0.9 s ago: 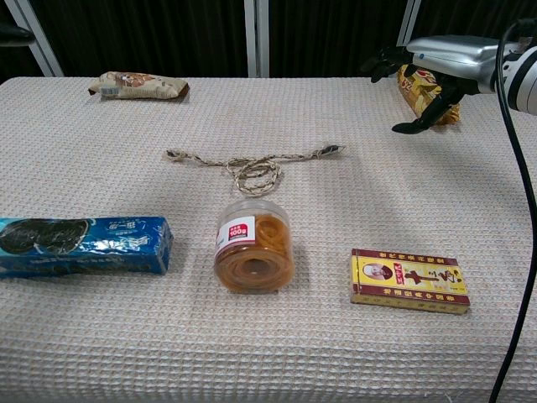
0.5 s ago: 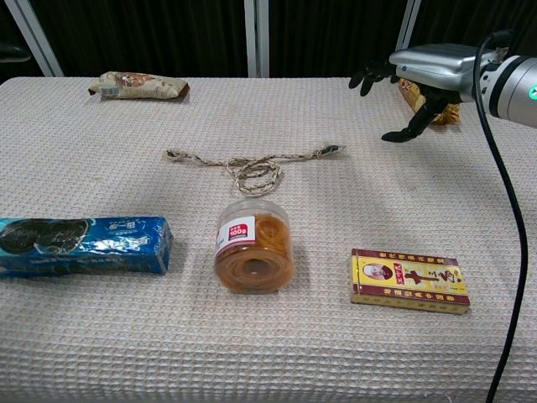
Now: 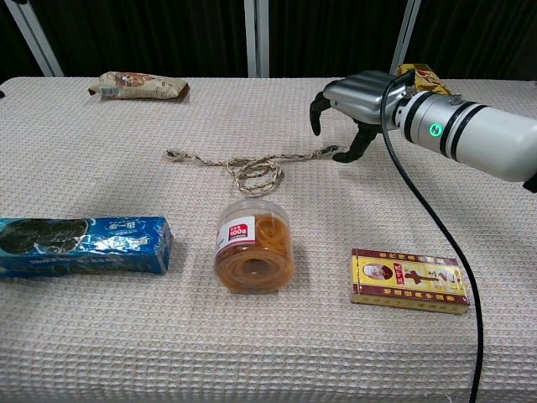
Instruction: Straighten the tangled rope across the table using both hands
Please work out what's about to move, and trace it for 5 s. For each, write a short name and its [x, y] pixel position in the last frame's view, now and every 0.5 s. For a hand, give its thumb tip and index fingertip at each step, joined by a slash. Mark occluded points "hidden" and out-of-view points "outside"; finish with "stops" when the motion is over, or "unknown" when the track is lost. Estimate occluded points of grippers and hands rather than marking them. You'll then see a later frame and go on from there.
beige braided rope: [254, 166] [254, 166] [255, 166] [258, 162] [271, 154] [286, 158] [289, 159] [292, 158] [306, 157] [297, 147] [283, 142]
left robot hand: [3, 95]/[23, 1] [0, 97]/[16, 15] outside outside [121, 131]/[141, 89] [206, 167]/[220, 141] [211, 165]/[216, 155] [199, 161]/[201, 155] [153, 137]/[156, 132] [88, 133]/[90, 128] [48, 147]/[49, 142]
right robot hand: [334, 157]/[317, 133] [308, 157]/[301, 146] [303, 156]/[302, 151] [315, 138]/[316, 133] [366, 99]/[367, 93] [414, 98]/[415, 93] [419, 102]/[420, 96] [426, 101]/[426, 96] [460, 97]/[461, 92] [499, 101]/[501, 95] [520, 117]/[523, 112]

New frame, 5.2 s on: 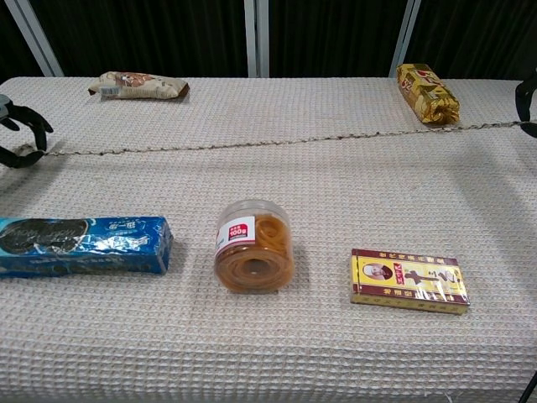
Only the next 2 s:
beige braided rope: [281, 142] [272, 153] [267, 168] stops
left robot hand: [42, 154]/[43, 149] [39, 161]/[40, 157] [39, 163]/[46, 158] [29, 160]/[41, 121] outside
right robot hand: [522, 126]/[525, 120] [507, 147]/[509, 142] [503, 156]/[495, 149] [527, 143]/[511, 97] outside

